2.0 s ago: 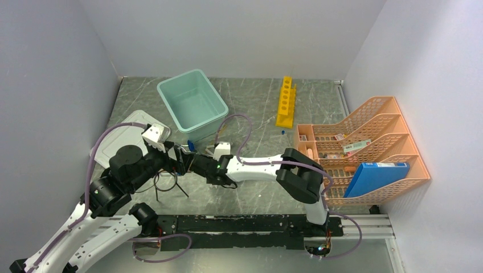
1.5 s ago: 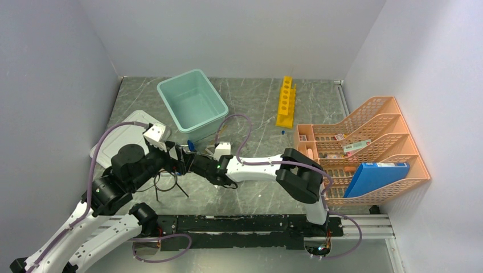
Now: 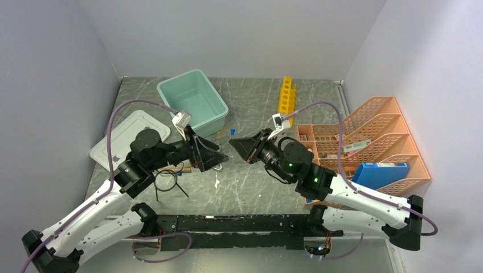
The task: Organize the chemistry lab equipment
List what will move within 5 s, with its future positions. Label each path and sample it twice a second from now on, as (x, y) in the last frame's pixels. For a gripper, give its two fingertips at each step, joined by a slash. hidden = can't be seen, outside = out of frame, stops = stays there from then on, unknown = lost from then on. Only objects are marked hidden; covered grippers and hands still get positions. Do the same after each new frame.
blue-capped test tube: (231, 141) (229, 141) (227, 140) (226, 141) (224, 148) hidden hidden hidden hidden hidden hidden
robot's left gripper: (219, 147)/(227, 156) (231, 144)/(231, 152) (231, 146)/(230, 151) (230, 149)/(230, 150) (225, 155)/(225, 156) (219, 169)/(219, 170) (218, 176)/(218, 177) (218, 177)/(218, 178) (217, 177)/(218, 180) (210, 157)/(218, 174) (196, 146)/(211, 159)
robot's right gripper: (231, 139)/(233, 139) (223, 137)/(224, 136) (225, 134)/(226, 134) (225, 136)/(226, 135) (223, 144)/(230, 138) (224, 149)/(231, 141) (219, 165)/(223, 159) (220, 164)/(222, 161) (221, 163)/(221, 162) (238, 152)/(238, 151) (269, 143)/(269, 143)

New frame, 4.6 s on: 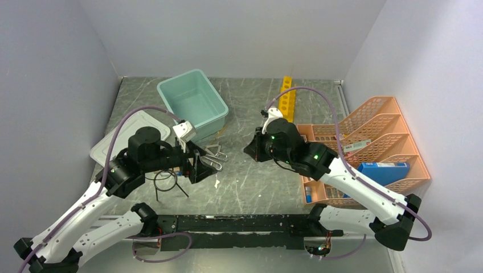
robot's left gripper: (206, 153)/(217, 170) (195, 146)/(210, 159) (191, 149)/(207, 160) (188, 147)/(205, 158) stops
robot's right gripper: (247, 149)/(248, 149) (274, 141)/(274, 141) (289, 136)/(289, 136) (293, 133)/(294, 133) (293, 134)/(294, 134) (293, 134)/(294, 134) (294, 138)/(294, 138) (294, 142)/(294, 142) (291, 141)/(295, 143) (290, 134)/(297, 137) (265, 133)/(273, 135)

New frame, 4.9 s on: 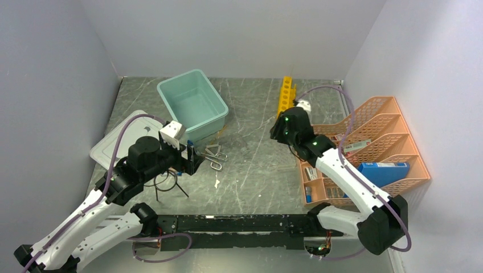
black wire tripod ring stand: (168, 183) (168, 183) (168, 183) (168, 183) (168, 183) (171, 183) (189, 181) (210, 177) (229, 169) (234, 165) (235, 165)
robot's left gripper: (187, 147)/(204, 157) (179, 146)/(198, 153) (168, 144)/(189, 149) (167, 144)/(187, 149) (166, 144)/(187, 149) (166, 144)/(186, 149) (166, 144)/(187, 149) (167, 144)/(188, 149) (170, 148)/(190, 150) (160, 167)/(178, 158) (164, 186)/(179, 173)
robot's right gripper: (271, 130)/(279, 133) (225, 153)/(233, 151) (199, 172)/(205, 169) (187, 190)/(190, 182) (176, 192)/(178, 182) (173, 187)/(174, 185) (189, 188)/(189, 188) (217, 182)/(217, 181) (233, 175)/(233, 175) (234, 173)/(238, 169) (233, 175)/(243, 166)

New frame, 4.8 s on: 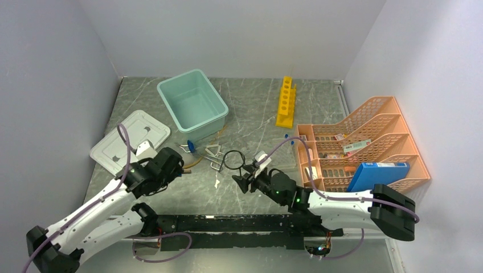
blue-capped test tube: (171, 175) hidden (171, 175) (170, 175) (170, 175) (169, 176) (167, 178) (170, 174) (178, 156) (185, 145) (187, 142)
robot's left gripper: (162, 181)/(178, 168) (168, 186)/(180, 174) (166, 181)/(175, 170) (166, 180)/(173, 172) (166, 180)/(172, 173) (167, 178)/(170, 175) (168, 178)/(169, 176) (169, 175)/(170, 174) (178, 152)/(180, 151) (184, 142)/(186, 141) (188, 138)/(189, 137)
robot's right gripper: (233, 175)/(242, 166) (232, 173)/(242, 163) (235, 172)/(244, 161) (236, 173)/(246, 161) (236, 172)/(246, 161) (236, 173)/(247, 161) (236, 173)/(246, 162) (231, 173)/(241, 160) (213, 166)/(223, 158) (195, 160)/(205, 155) (187, 152)/(197, 150)

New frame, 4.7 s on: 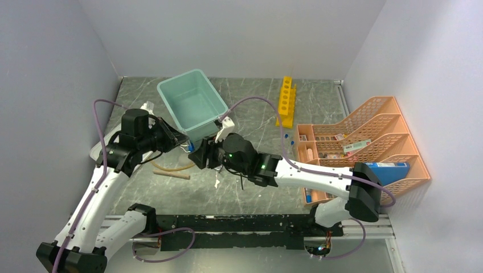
robot's left gripper: (186, 138)/(187, 137) (188, 138)/(189, 137) (190, 138)/(191, 137) (191, 140)/(195, 135) (197, 141)/(205, 135) (201, 152)/(208, 151) (215, 172)/(220, 175) (218, 182)/(222, 185) (219, 184)/(222, 187) stops
robot's right gripper: (189, 155)/(199, 152) (187, 151)/(196, 149) (189, 149)/(194, 148) (195, 149)/(195, 149) (213, 162)/(214, 162) (226, 172)/(226, 172) (230, 178)/(230, 177) (231, 181)/(231, 180) (231, 182)/(231, 181) (230, 181)/(230, 181) (232, 185)/(230, 173)

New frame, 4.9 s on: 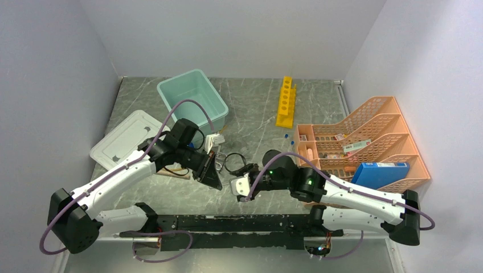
robot's left gripper: (221, 187)/(221, 188) (222, 174)/(223, 175) (224, 168)/(225, 169) (228, 168)/(228, 169) (229, 168)/(229, 169) (228, 169)/(228, 170) (228, 170)/(228, 171) (226, 165)/(229, 173) (214, 150)/(224, 158) (194, 143)/(212, 152) (185, 144)/(204, 151)
robot's right gripper: (232, 184)/(230, 174) (231, 185)/(235, 172) (233, 164)/(240, 155) (231, 167)/(233, 158) (231, 162)/(233, 156) (233, 161)/(234, 158) (234, 159)/(234, 158) (235, 159)/(235, 158) (246, 148)/(246, 148) (272, 136)/(273, 136) (278, 140)/(278, 140)

